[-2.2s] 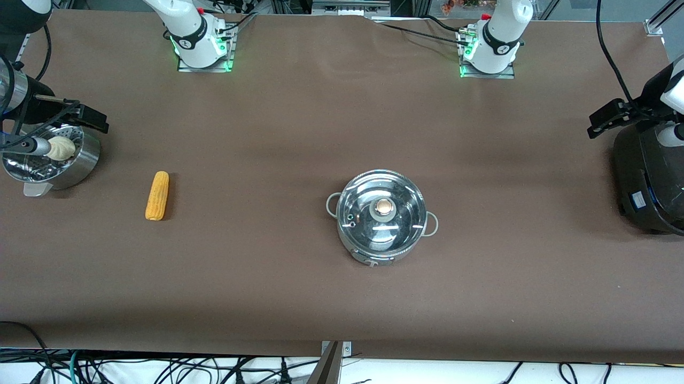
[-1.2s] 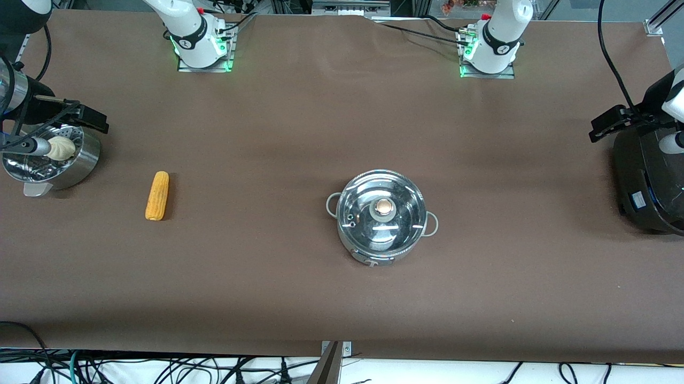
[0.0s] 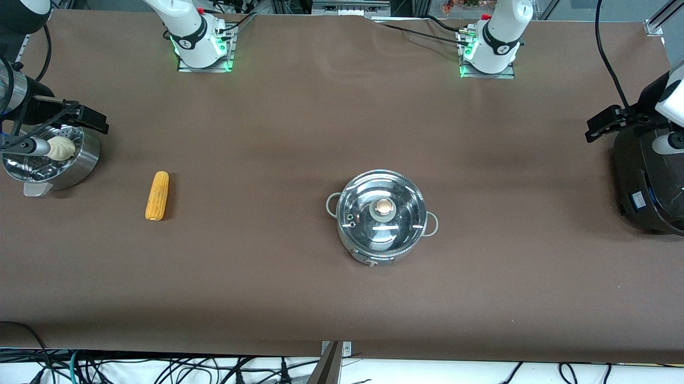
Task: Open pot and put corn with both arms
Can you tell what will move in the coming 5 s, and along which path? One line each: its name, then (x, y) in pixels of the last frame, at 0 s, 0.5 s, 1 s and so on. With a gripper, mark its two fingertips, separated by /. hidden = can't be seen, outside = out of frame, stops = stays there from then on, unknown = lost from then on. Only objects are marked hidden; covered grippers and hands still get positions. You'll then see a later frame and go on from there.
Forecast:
yellow corn cob: (157, 196) (157, 196) (157, 196) (157, 196) (157, 196) (157, 196) (157, 196) (157, 196) (155, 196) (150, 198) (136, 195)
robot's left gripper: (589, 137)/(634, 133) (589, 137)/(633, 133) (588, 138)/(633, 133) (588, 138)/(633, 134) (587, 138)/(632, 134) (573, 136)/(618, 134) (572, 136)/(617, 134) (550, 140)/(593, 140) (525, 148)/(565, 150) (465, 169)/(501, 173) (401, 176)/(436, 178)
robot's right gripper: (62, 125)/(104, 130) (64, 134)/(107, 139) (97, 181)/(134, 184) (128, 212)/(160, 216) (131, 212)/(161, 214) (142, 203)/(170, 204) (132, 199)/(160, 198) (137, 196)/(165, 196) (146, 196)/(159, 195) (147, 197)/(156, 197) (134, 197)/(142, 196)

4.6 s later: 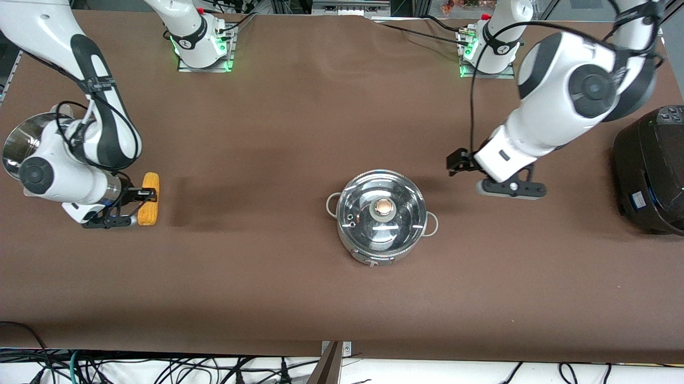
yellow corn cob: (149, 198) (131, 194) (111, 182) (131, 174) (161, 171) (184, 170) (184, 170) (184, 170) (195, 172) (244, 185) (305, 197)
glass lid with knob: (382, 210) (382, 210) (382, 210) (382, 210) (382, 210) (382, 210) (382, 210) (387, 209) (409, 206) (463, 213) (484, 218)
robot's left gripper: (449, 172)/(485, 176) (391, 180)/(426, 181) (371, 195)/(404, 195) (370, 202)/(403, 202) (371, 208)/(403, 207) (373, 209)/(399, 209) (374, 210)/(392, 209) (380, 207)/(398, 206) (391, 202)/(411, 201) (468, 211)/(487, 212) (504, 214)/(521, 216)
robot's right gripper: (143, 199)/(153, 198) (129, 195)/(137, 194) (106, 183)/(115, 181) (129, 175)/(139, 174) (184, 169)/(195, 169) (179, 171)/(190, 170) (179, 171)/(190, 170) (179, 171)/(190, 170) (180, 172)/(191, 171) (249, 187)/(259, 187) (336, 192)/(346, 192)

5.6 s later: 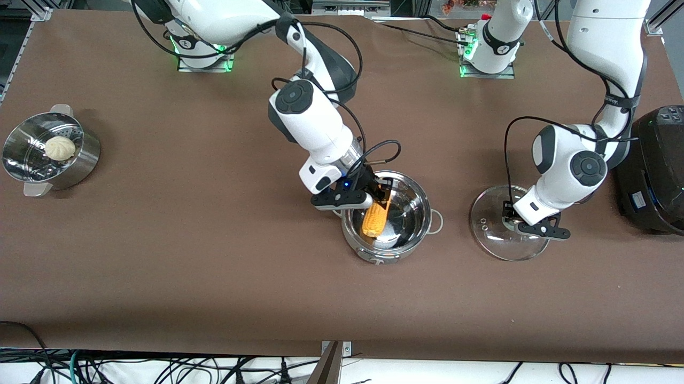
yellow corn cob: (377, 211) (380, 213) (383, 215) (385, 217) (392, 222) (397, 224) stops
robot's left gripper: (508, 219)/(524, 222) (511, 227)/(527, 230) (510, 225)/(540, 230) (536, 210)/(570, 213) (548, 176)/(585, 182) (577, 143)/(619, 149) (605, 119)/(652, 121) (601, 122)/(646, 120) (594, 122)/(640, 120) stops
robot's right gripper: (375, 208)/(384, 208) (373, 215)/(382, 215) (379, 214)/(387, 213) (382, 213)/(391, 213) (375, 210)/(403, 208) (360, 201)/(393, 199) (287, 196)/(325, 192) (193, 183)/(234, 185) (114, 173)/(156, 183) (40, 154)/(76, 172) (61, 111)/(99, 122)

